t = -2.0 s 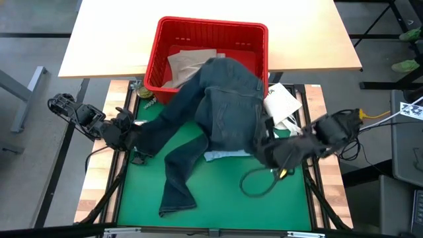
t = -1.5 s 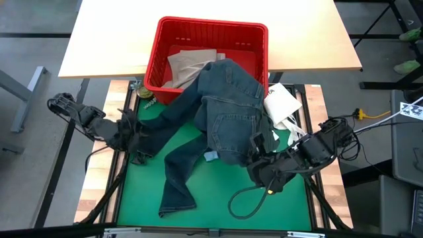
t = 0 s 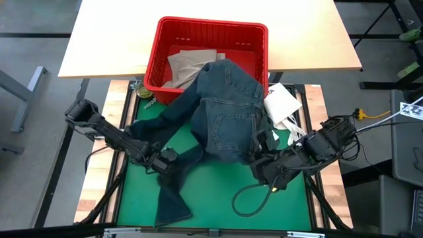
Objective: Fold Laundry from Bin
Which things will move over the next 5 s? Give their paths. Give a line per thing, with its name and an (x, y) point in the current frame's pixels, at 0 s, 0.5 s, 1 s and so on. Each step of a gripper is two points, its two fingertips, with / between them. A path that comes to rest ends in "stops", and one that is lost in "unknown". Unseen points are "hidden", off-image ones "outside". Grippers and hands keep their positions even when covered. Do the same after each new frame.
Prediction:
dark blue jeans: (209, 128) (211, 140) (219, 157) (221, 166) (221, 169) (222, 174) stops
left gripper: (172, 170)/(169, 172) (150, 185)/(147, 187) (142, 191)/(139, 192) (142, 194)/(139, 195) (140, 195)/(137, 196) (145, 196)/(137, 198) (160, 175)/(152, 185) (175, 145)/(172, 162) (177, 131)/(175, 147) (171, 124)/(170, 139) (166, 118)/(166, 132)
right gripper: (256, 145)/(254, 148) (266, 155)/(264, 157) (282, 174)/(280, 176) (293, 188)/(291, 190) (290, 190)/(287, 192) (286, 190)/(278, 198) (286, 178)/(278, 190) (278, 159)/(274, 172) (271, 153)/(269, 167) stops

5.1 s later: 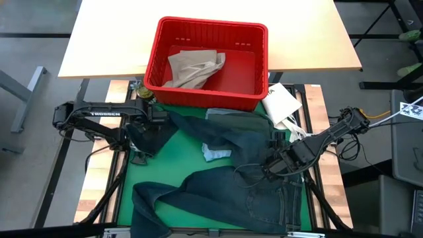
dark blue jeans: (222, 175) (222, 175) (222, 175) (223, 174) (223, 174) (223, 174) (223, 174) (220, 172) (217, 169) (207, 162) (206, 162)
left gripper: (165, 116)/(165, 130) (164, 120)/(164, 127) (161, 120)/(161, 124) (157, 116)/(157, 119) (155, 113)/(155, 116) (155, 113)/(155, 116) (155, 113)/(155, 116) (142, 102)/(142, 106) (130, 92)/(128, 95) (91, 73)/(90, 76) (86, 71)/(85, 75)
right gripper: (268, 154)/(266, 169) (270, 147)/(269, 162) (272, 143)/(271, 157) (272, 141)/(272, 154) (272, 146)/(273, 155) (274, 151)/(274, 155) (279, 145)/(280, 149) (277, 145)/(278, 149) stops

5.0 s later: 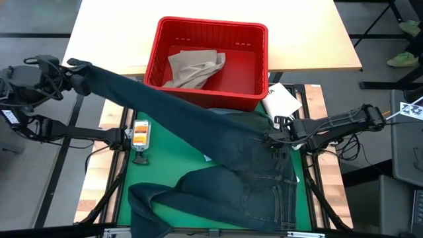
dark blue jeans: (206, 162) (206, 162) (206, 162) (207, 163) (212, 165) (217, 169) (220, 171) (222, 172) (225, 173) stops
left gripper: (86, 71)/(85, 75) (86, 72)/(86, 76) (87, 74)/(86, 78) (93, 80)/(92, 83) (109, 89)/(108, 92) (127, 104)/(124, 107) (132, 116)/(130, 119) (156, 113)/(154, 116) (183, 118)/(180, 120) (191, 120)/(188, 122) (191, 120)/(188, 122)
right gripper: (274, 144)/(275, 147) (273, 141)/(273, 148) (273, 134)/(273, 145) (272, 126)/(273, 141) (268, 125)/(268, 140) (260, 124)/(260, 138) (243, 121)/(242, 137) (225, 120)/(225, 135) (219, 125)/(218, 141) (215, 139)/(213, 154) (213, 142)/(208, 156)

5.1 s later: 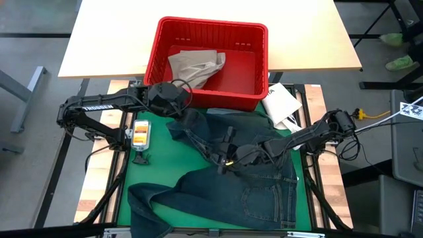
left gripper: (191, 120)/(188, 122) (191, 120)/(188, 122) (191, 120)/(188, 122) (191, 120)/(188, 122) (191, 120)/(188, 122) (193, 118)/(186, 124) (195, 118)/(184, 127) (194, 120)/(183, 132) (185, 120)/(177, 134) (177, 127)/(172, 142) (180, 145)/(181, 160)
right gripper: (213, 142)/(207, 157) (216, 147)/(210, 161) (211, 163)/(202, 175) (212, 157)/(201, 168) (212, 152)/(201, 160) (211, 148)/(207, 152) (209, 146)/(206, 148) (209, 143)/(206, 145) (207, 136)/(205, 139) (206, 127)/(204, 130) (207, 122)/(205, 125)

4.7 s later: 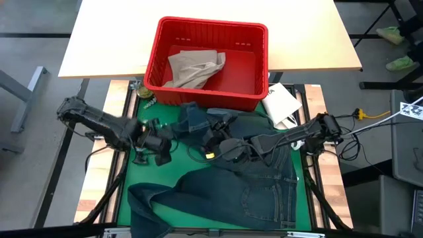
left gripper: (176, 132)/(172, 147) (182, 148)/(186, 161) (184, 139)/(193, 150) (177, 136)/(188, 145) (177, 136)/(188, 147) (183, 137)/(193, 148) (177, 141)/(188, 152) (178, 140)/(188, 151) (183, 137)/(189, 150) (181, 131)/(187, 144) (183, 135)/(184, 138)
right gripper: (206, 123)/(204, 126) (206, 122)/(204, 124) (204, 118)/(202, 121) (208, 118)/(206, 121) (209, 119)/(207, 121) (202, 121)/(200, 124) (209, 126)/(207, 129) (223, 127)/(222, 130) (227, 132)/(226, 134) stops

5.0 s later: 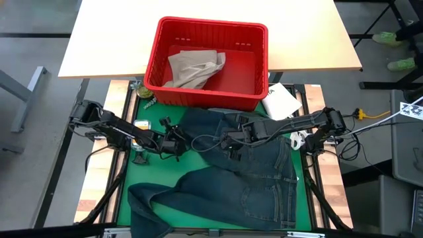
left gripper: (183, 135)/(184, 138) (172, 138)/(173, 141) (167, 141)/(168, 144) (166, 142)/(167, 146) (164, 143)/(165, 146) (163, 137)/(163, 146) (163, 136)/(163, 149) (170, 131)/(168, 146) (165, 118)/(165, 132) (168, 114)/(169, 126) (171, 114)/(172, 126)
right gripper: (227, 132)/(226, 134) (216, 134)/(215, 136) (209, 135)/(208, 138) (207, 136)/(205, 139) (206, 136)/(205, 139) (213, 131)/(211, 143) (211, 126)/(210, 140) (205, 128)/(203, 142) (200, 137)/(200, 150) (198, 142)/(197, 154) (199, 142)/(199, 155)

